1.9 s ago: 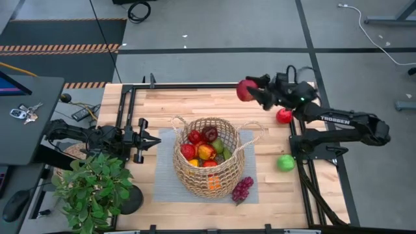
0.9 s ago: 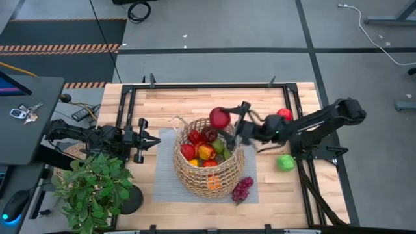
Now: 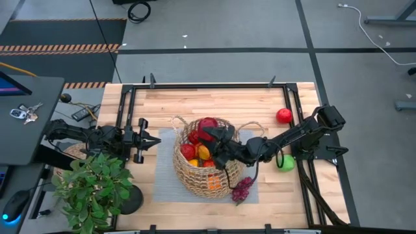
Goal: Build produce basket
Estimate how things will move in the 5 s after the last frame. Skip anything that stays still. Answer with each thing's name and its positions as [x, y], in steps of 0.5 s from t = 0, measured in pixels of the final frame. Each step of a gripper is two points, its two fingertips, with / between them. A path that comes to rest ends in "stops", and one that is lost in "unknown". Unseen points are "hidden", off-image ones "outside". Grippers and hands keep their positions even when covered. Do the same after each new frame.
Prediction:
dark red apple: [207, 128] [203, 129] [200, 131] [197, 136] [191, 144] [187, 155] stops
robot's right gripper: [199, 138]/[203, 128] [198, 137]/[203, 126] [195, 143]/[193, 128] [195, 141]/[194, 124] [193, 125]/[200, 106] [211, 141]/[221, 120] [230, 196]/[227, 174] [252, 179]/[256, 162] [273, 160]/[285, 148] [275, 161]/[289, 151] [278, 164]/[291, 155]

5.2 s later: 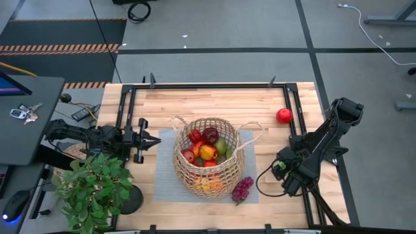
green apple: [285, 163] [284, 164] [283, 166] [283, 168] [281, 166] [276, 164] [269, 162] [265, 159] stops
robot's right gripper: [279, 166]/[292, 157] [279, 165]/[291, 158] [270, 167]/[278, 158] [287, 169]/[297, 162] [293, 173]/[302, 165] [284, 169]/[293, 162] [273, 168]/[280, 161] [269, 167]/[276, 159] [270, 170]/[278, 164] [262, 179]/[267, 169] [257, 167]/[260, 156]

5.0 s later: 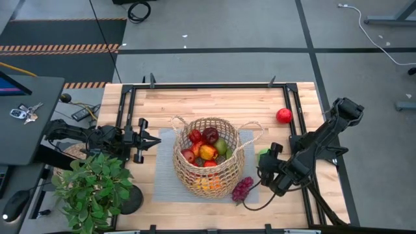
green apple: [265, 157] [268, 157] [271, 158] [265, 173] [257, 191] [249, 193] [240, 171] [232, 150] [230, 138] [228, 132] [224, 125]
robot's right gripper: [257, 167]/[260, 156] [259, 163]/[264, 148] [262, 161]/[268, 147] [261, 168]/[267, 155] [250, 201]/[248, 183] [237, 205]/[231, 183] [228, 187]/[224, 164] [222, 162]/[220, 146] [221, 146]/[216, 143] [215, 141]/[212, 127] [208, 121]/[212, 104]

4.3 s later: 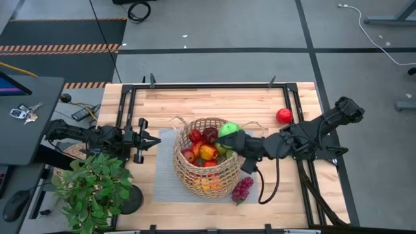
green apple: [230, 135] [225, 128] [221, 120] [216, 116] [215, 109] [214, 107] [214, 107] [213, 112] [207, 130] [205, 140] [205, 143]
robot's right gripper: [220, 144]/[215, 140] [209, 125]/[211, 105] [206, 116]/[212, 104] [204, 110]/[209, 116] [205, 90]/[203, 108] [203, 95]/[204, 97] [202, 108]/[204, 90] [202, 113]/[203, 95] [196, 138]/[197, 122] [198, 146]/[199, 132] [197, 145]/[196, 127]

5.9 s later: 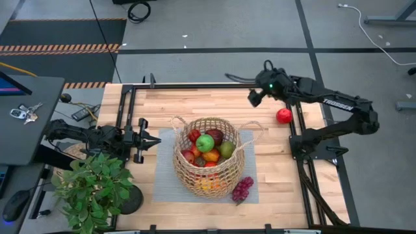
bright red pomegranate: [284, 116] [284, 116] [284, 116] [284, 116] [275, 111] [267, 106] [265, 105] [265, 105] [264, 105] [261, 106] [245, 101]
robot's right gripper: [248, 90]/[261, 78] [260, 95]/[274, 88] [265, 105]/[279, 98] [278, 119]/[292, 112] [272, 118]/[286, 112] [257, 109]/[270, 102] [260, 99]/[274, 95] [260, 104]/[273, 102] [257, 105]/[270, 103] [257, 105]/[268, 102] [242, 102]/[250, 97]

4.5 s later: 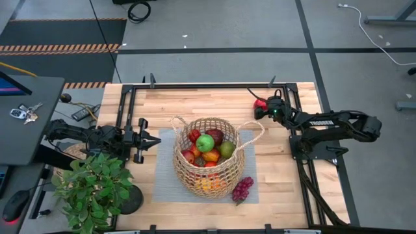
bright red pomegranate: [261, 106] [244, 101] [244, 101] [240, 106] [224, 116] [211, 123] [206, 128] [205, 131] [202, 133] [198, 133] [196, 131]
robot's right gripper: [256, 105]/[268, 102] [241, 101]/[249, 97] [246, 101]/[245, 91] [250, 108]/[246, 94] [228, 124]/[226, 107] [212, 135]/[212, 116] [207, 138]/[207, 126] [207, 139]/[207, 128] [205, 141]/[204, 125] [200, 141]/[200, 124] [200, 136]/[203, 117]

